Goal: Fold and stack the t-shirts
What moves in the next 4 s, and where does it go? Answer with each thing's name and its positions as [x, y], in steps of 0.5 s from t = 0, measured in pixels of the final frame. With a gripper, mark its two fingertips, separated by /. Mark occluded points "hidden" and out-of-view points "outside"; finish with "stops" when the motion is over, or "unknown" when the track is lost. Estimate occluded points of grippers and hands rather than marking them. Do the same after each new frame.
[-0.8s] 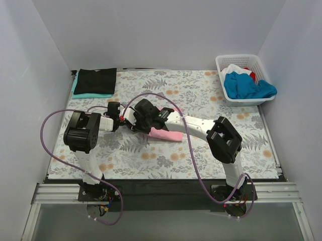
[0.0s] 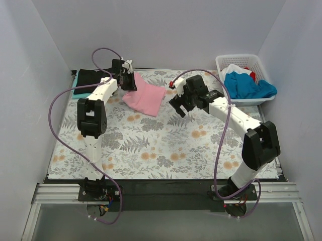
pink folded t-shirt: [144, 97] [129, 88] [120, 79] [116, 72] [109, 73] [102, 76] [99, 76] [96, 78] [95, 78]
robot's left gripper: [136, 90]/[137, 90] [118, 77]/[120, 77] [113, 70]/[115, 70] [109, 64]/[111, 64] [97, 64]/[98, 64] [91, 72]/[92, 72] [81, 68]/[90, 71] [75, 54]/[91, 56] [119, 90]/[133, 90]
robot's right gripper: [177, 112]/[187, 100] [181, 118]/[191, 106] [181, 117]/[191, 105] [181, 117]/[191, 105] [181, 117]/[192, 105] [181, 119]/[191, 107] [181, 119]/[191, 108] [196, 104]/[209, 96] [211, 110]/[225, 103]

